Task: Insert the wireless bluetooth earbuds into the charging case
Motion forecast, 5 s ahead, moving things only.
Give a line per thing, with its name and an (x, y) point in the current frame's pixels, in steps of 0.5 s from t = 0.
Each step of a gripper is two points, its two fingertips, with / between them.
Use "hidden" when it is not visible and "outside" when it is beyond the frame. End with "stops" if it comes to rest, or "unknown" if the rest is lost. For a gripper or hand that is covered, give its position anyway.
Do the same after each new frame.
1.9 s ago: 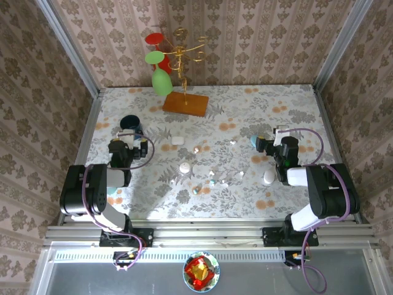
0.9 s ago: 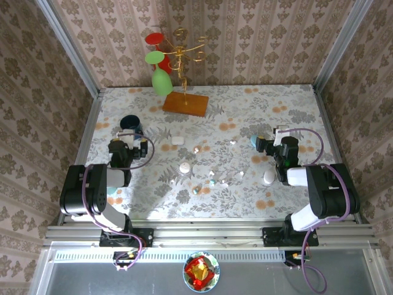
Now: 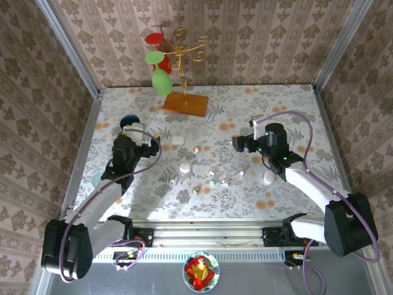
white rectangular charging case: (178, 141) (178, 141) (178, 141) (178, 141) (178, 141) hidden hidden hidden hidden (214, 149) (215, 150)
robot's left gripper: (132, 132)/(155, 135) (143, 149)/(164, 148) (153, 140)/(174, 140) (165, 131)/(184, 134) (175, 133)/(191, 139) (175, 141)/(188, 146) (176, 143)/(183, 148) (177, 145)/(183, 149) (186, 144)/(191, 150) (203, 149)/(207, 157) (209, 151)/(212, 160)
robot's right gripper: (235, 136)/(255, 129) (206, 156)/(223, 148) (202, 164)/(219, 154) (202, 163)/(218, 153) (202, 163)/(219, 153) (202, 162)/(218, 152) (202, 161)/(219, 152) (215, 145)/(233, 142) (222, 145)/(236, 144) (218, 146)/(228, 144) (214, 151)/(220, 151)

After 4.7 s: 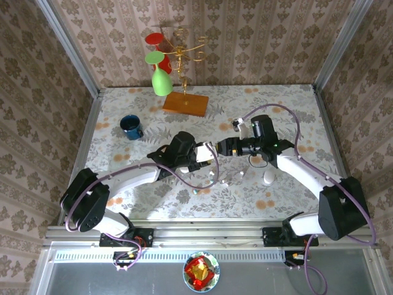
white rectangular charging case: (214, 149) (215, 150) (217, 145) (218, 137) (215, 136) (215, 138) (214, 139) (214, 140) (214, 140) (213, 140) (210, 139)
robot's left gripper: (207, 149)/(209, 158) (209, 151)/(211, 160) (203, 140)/(211, 157) (201, 135)/(208, 146) (216, 139)/(217, 147) (217, 141)/(218, 146) (218, 140)/(219, 145) (218, 140)/(219, 146) (214, 139)/(215, 146) (214, 142)/(215, 145) (213, 145)/(213, 148)
robot's right gripper: (216, 147)/(225, 146) (214, 151)/(217, 151) (217, 147)/(218, 147) (224, 134)/(225, 132) (222, 133)/(223, 132) (222, 135)/(223, 134) (222, 137)/(222, 135) (222, 137)/(222, 135) (222, 137)/(222, 135) (221, 137)/(221, 136) (217, 137)/(222, 129)

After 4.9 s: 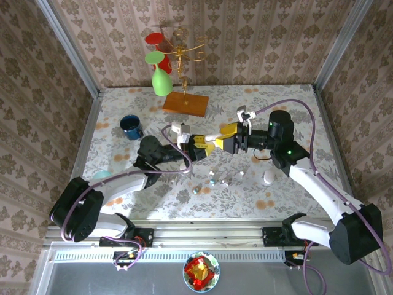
white rectangular charging case: (212, 140) (202, 134) (192, 128) (184, 124) (183, 133) (189, 145) (192, 146) (193, 148) stops
white earbud: (211, 174) (211, 174) (211, 174) (211, 174) (211, 174) (211, 174) (211, 174) (211, 175) (210, 176) (211, 175) (212, 163)
robot's left gripper: (213, 143)/(214, 146) (209, 151)/(210, 154) (191, 132)/(193, 135) (180, 124)/(182, 126) (181, 139)/(183, 142) (187, 148)/(188, 151) (189, 150)/(191, 153) (190, 152)/(192, 155) stops
robot's right gripper: (217, 139)/(221, 131) (219, 130)/(228, 124) (222, 125)/(237, 122) (221, 130)/(236, 134) (215, 154)/(227, 155) (209, 165)/(216, 165) (207, 169)/(213, 169) (207, 171)/(213, 171) (208, 173)/(214, 173) (210, 173)/(213, 173) (219, 155)/(222, 155)

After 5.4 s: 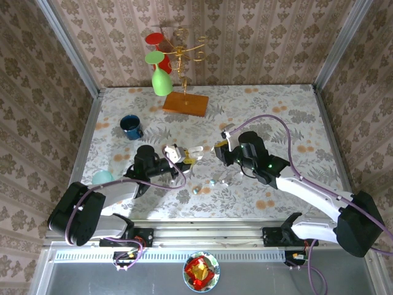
white earbud: (212, 149) (202, 150) (197, 153) (195, 154) hidden (199, 158) (194, 161) stops
white earbud: (224, 183) (224, 183) (224, 183) (224, 183) (224, 183) (224, 183) (224, 183) (224, 182) (222, 182) (216, 172) (220, 172)
robot's right gripper: (216, 146)/(219, 145) (203, 148)/(206, 146) (198, 152)/(201, 149) (195, 154)/(197, 151) (193, 155)/(200, 146) (220, 150)/(232, 146) (224, 176)/(236, 172) (222, 183)/(228, 181) (224, 181)/(227, 180) (217, 172)/(219, 172) (224, 173)/(228, 173)

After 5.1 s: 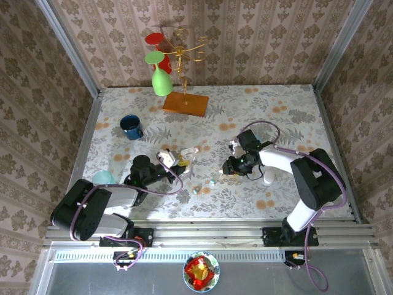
white rectangular charging case: (189, 154) (189, 154) (189, 154) (189, 154) (189, 156) (191, 158) (193, 159) stops
white earbud: (193, 159) (193, 159) (193, 159) (193, 159) (193, 161) (195, 163) stops
white earbud: (220, 172) (221, 172) (221, 172) (221, 172) (218, 164) (213, 157) (208, 157) (203, 157) (198, 157) (193, 159) (191, 161)
robot's left gripper: (186, 158)/(188, 161) (186, 158)/(188, 161) (187, 158)/(189, 161) (187, 158)/(189, 161) (187, 159)/(189, 162) (190, 162)/(192, 165) stops
robot's right gripper: (224, 172)/(229, 173) (218, 165)/(225, 165) (220, 170)/(225, 170) (221, 170)/(224, 170) (223, 163)/(225, 162) (211, 154)/(214, 152) (204, 156)/(207, 154) (201, 157)/(203, 154) (200, 159)/(202, 156) (198, 157)/(208, 147) (194, 146)/(207, 138)

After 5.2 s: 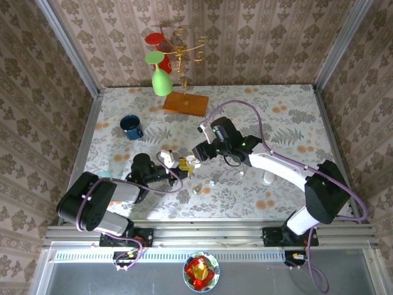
white rectangular charging case: (193, 162) (194, 164) (195, 167) (195, 167) (197, 163) (199, 155) (201, 148) stops
robot's left gripper: (192, 163)/(193, 167) (192, 164)/(193, 167) (194, 168)/(195, 171) (194, 167)/(195, 171) (193, 161)/(195, 174) (187, 154)/(195, 175) (187, 156)/(195, 177) stops
robot's right gripper: (195, 150)/(207, 142) (201, 166)/(210, 153) (204, 175)/(208, 161) (199, 173)/(202, 164) (198, 168)/(199, 164) (205, 152)/(208, 150) (201, 148)/(205, 148) (205, 143)/(219, 142) (248, 136)/(264, 135) (250, 144)/(263, 141) (251, 146)/(261, 143)

